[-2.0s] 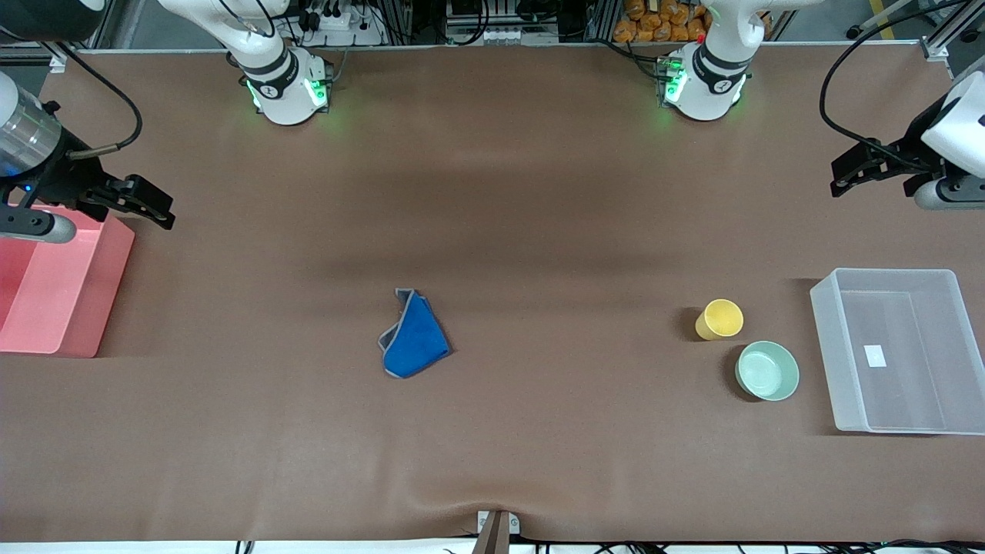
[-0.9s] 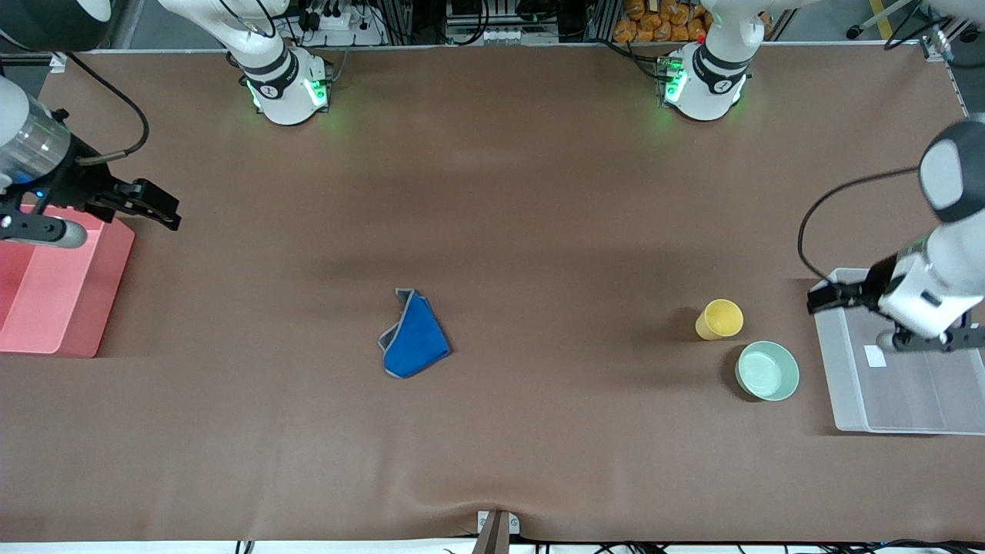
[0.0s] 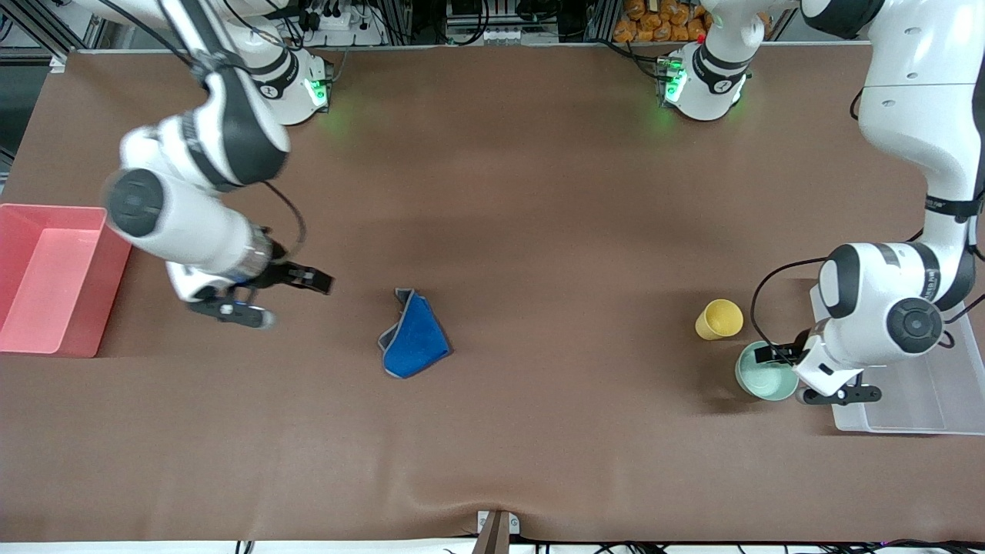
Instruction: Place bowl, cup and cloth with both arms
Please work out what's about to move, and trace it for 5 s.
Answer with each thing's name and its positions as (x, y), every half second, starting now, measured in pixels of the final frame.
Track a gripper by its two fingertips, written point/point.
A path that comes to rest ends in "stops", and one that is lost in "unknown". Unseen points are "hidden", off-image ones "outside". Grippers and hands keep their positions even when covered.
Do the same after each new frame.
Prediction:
blue cloth: (414, 336) (414, 336) (414, 339) (414, 347) (357, 340) (268, 326) (186, 314) (129, 306) (71, 298) (53, 294) (59, 293)
pale green bowl: (766, 371) (766, 371) (765, 371) (762, 364) (799, 356) (857, 347) (901, 339) (892, 333) (882, 327) hidden hidden
robot's left gripper: (761, 358)/(805, 356) (760, 353)/(803, 351) (762, 355)/(787, 354) (777, 360)/(781, 360) (802, 374)/(804, 374) (867, 374)/(868, 374) (940, 345)/(941, 345) (927, 329)/(928, 330) (902, 328)/(906, 330) (880, 331)/(918, 346) (790, 335)/(836, 347)
robot's right gripper: (278, 278)/(323, 288) (348, 296)/(388, 308) (393, 307)/(429, 321) (406, 318)/(434, 329) (404, 321)/(408, 323) (318, 313)/(322, 313) (163, 281)/(167, 281) (24, 259)/(29, 258) (18, 269)/(23, 268) outside/(32, 266) (15, 270)/(64, 254)

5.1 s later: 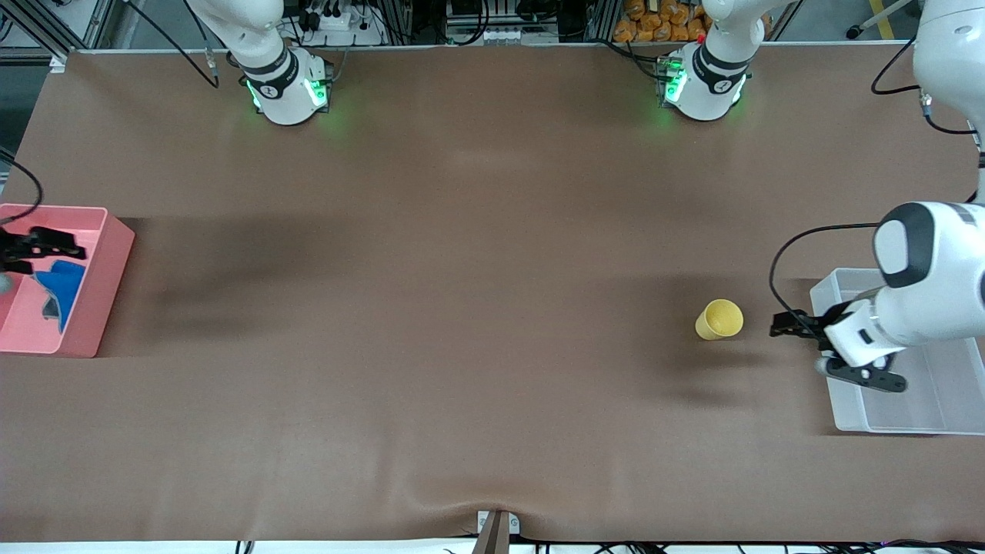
yellow cup: (719, 320) (719, 320) (719, 320) (742, 330) (829, 347) (919, 357) (925, 364) (895, 367) stops
robot's left gripper: (774, 332)/(819, 344) (737, 316)/(777, 328) (723, 319)/(748, 326) (741, 330)/(742, 331) (855, 358)/(857, 359) (952, 358)/(954, 359) (946, 371)/(948, 372) (909, 372)/(910, 372) (907, 371)/(909, 372) (899, 368)/(912, 372) (903, 361)/(951, 377)
robot's right gripper: (31, 268)/(81, 254) (146, 270)/(195, 267) (181, 263)/(228, 264) (162, 213)/(212, 220) (128, 213)/(182, 220) (109, 222)/(165, 230) stops

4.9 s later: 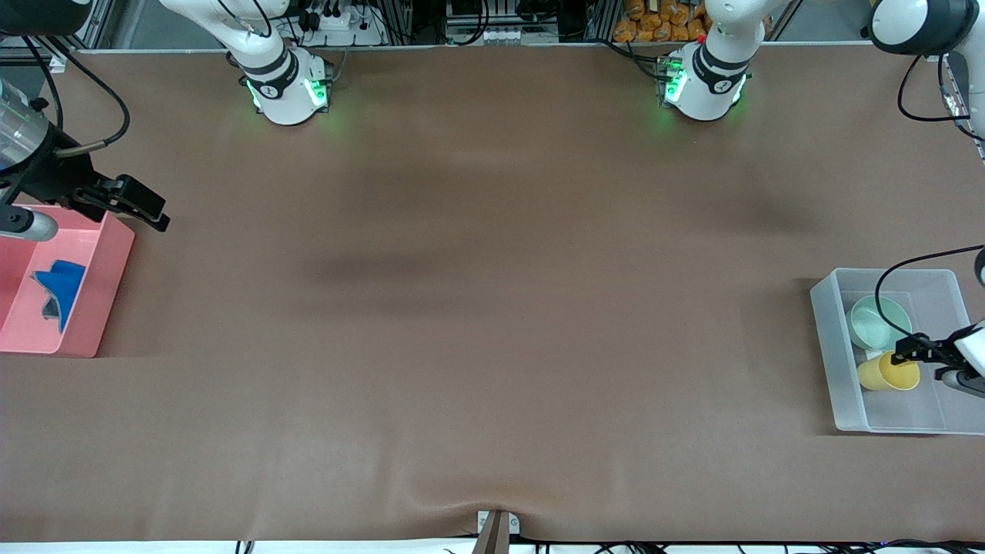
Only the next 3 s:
robot's left gripper: (895, 362)/(933, 374) (925, 345)/(983, 362) (890, 302)/(952, 314) (864, 268)/(931, 281) (843, 242)/(914, 251) (850, 214)/(919, 220) (836, 208)/(904, 215)

